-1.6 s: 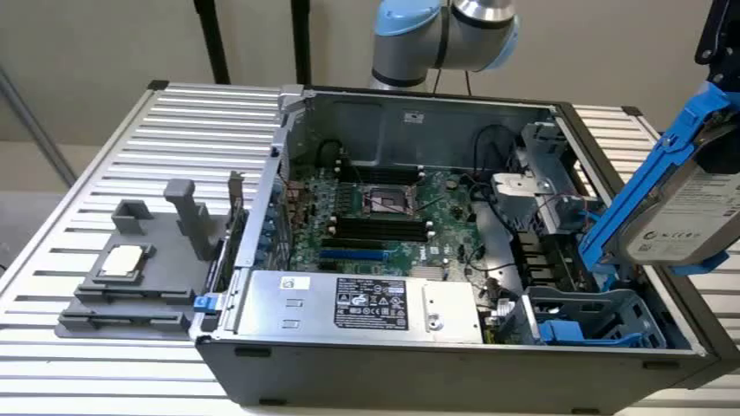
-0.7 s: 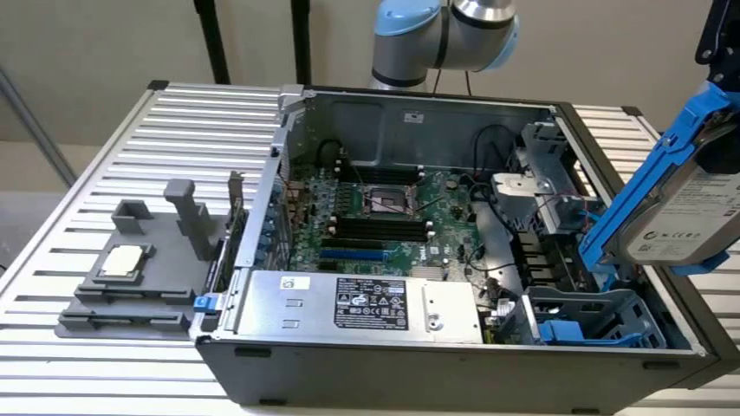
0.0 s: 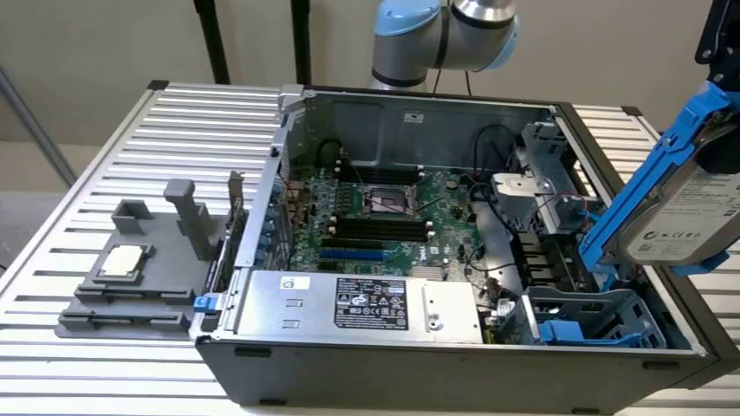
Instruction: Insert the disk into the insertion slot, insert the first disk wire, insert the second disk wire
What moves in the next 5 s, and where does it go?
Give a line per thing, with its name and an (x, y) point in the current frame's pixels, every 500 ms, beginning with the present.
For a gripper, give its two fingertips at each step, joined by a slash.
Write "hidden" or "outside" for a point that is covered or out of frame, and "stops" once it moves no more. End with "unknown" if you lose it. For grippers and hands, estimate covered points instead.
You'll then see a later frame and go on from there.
hard disk in blue caddy: (702, 188) (702, 188) (701, 189) (696, 195) (686, 205) (672, 216) (663, 222) (657, 227) (651, 231) (645, 235) (641, 239)
gripper: (694, 141)/(717, 162) (694, 141)/(717, 162) (694, 141)/(717, 162) (690, 145)/(712, 167) (680, 158)/(702, 181) (665, 169)/(685, 192) (648, 179)/(666, 201) (639, 188)/(656, 210) (634, 195)/(650, 217) stops

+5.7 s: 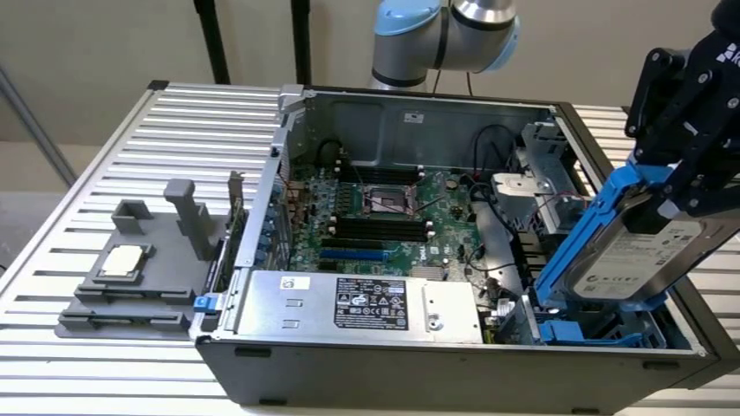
hard disk in blue caddy: (638, 243) (638, 245) (637, 248) (636, 251) (635, 252) (635, 253) (634, 254) (632, 256) (630, 257) stops
gripper: (629, 201)/(645, 224) (630, 204)/(645, 227) (629, 209)/(644, 231) (629, 212)/(644, 235) (630, 215)/(644, 238) (629, 216)/(643, 239) (628, 216)/(642, 240) (627, 218)/(642, 241) (627, 220)/(642, 243) (625, 222)/(640, 246) (622, 224)/(637, 248)

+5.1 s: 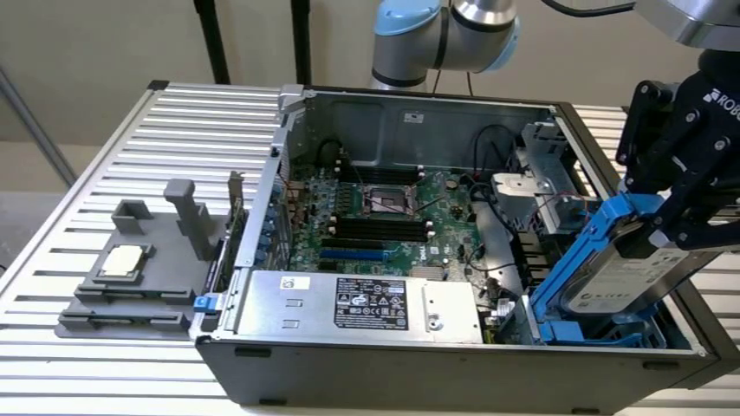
hard disk in blue caddy: (627, 261) (625, 262) (624, 263) (622, 264) (618, 268) (605, 285) (592, 302) (579, 319) (567, 336) stops

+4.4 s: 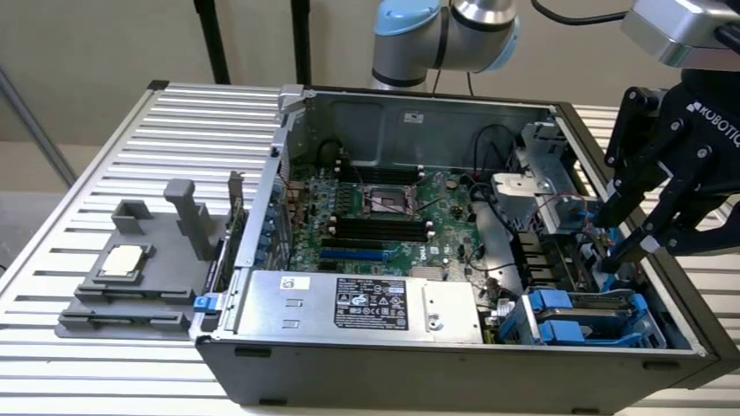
gripper: (611, 223)/(631, 254) (611, 223)/(631, 253) (611, 223)/(631, 254) (618, 223)/(639, 254) (638, 226)/(660, 257) (652, 232)/(675, 262) (657, 243)/(672, 264) (654, 248)/(669, 269) (645, 248)/(659, 268) (633, 243)/(646, 262) (627, 247)/(639, 265)

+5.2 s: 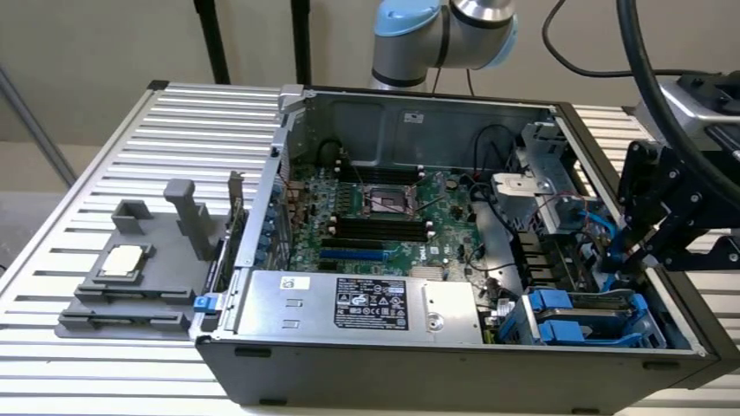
gripper: (624, 249)/(637, 267) (617, 249)/(630, 267) (613, 243)/(633, 272) (607, 243)/(631, 278) (607, 249)/(631, 285) (614, 255)/(638, 293) (622, 260)/(647, 299) (626, 264)/(651, 303) stops

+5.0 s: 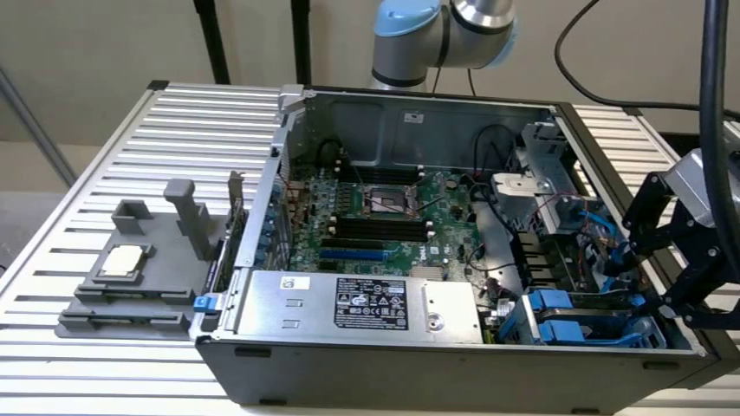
gripper: (627, 268)/(651, 308) (630, 268)/(654, 307) (631, 269)/(654, 307) (630, 276)/(645, 300) (629, 275)/(644, 300) (631, 274)/(645, 299) (632, 273)/(647, 298) (632, 273)/(646, 297) (633, 277)/(643, 292) (634, 279)/(640, 289) (635, 281)/(639, 287)

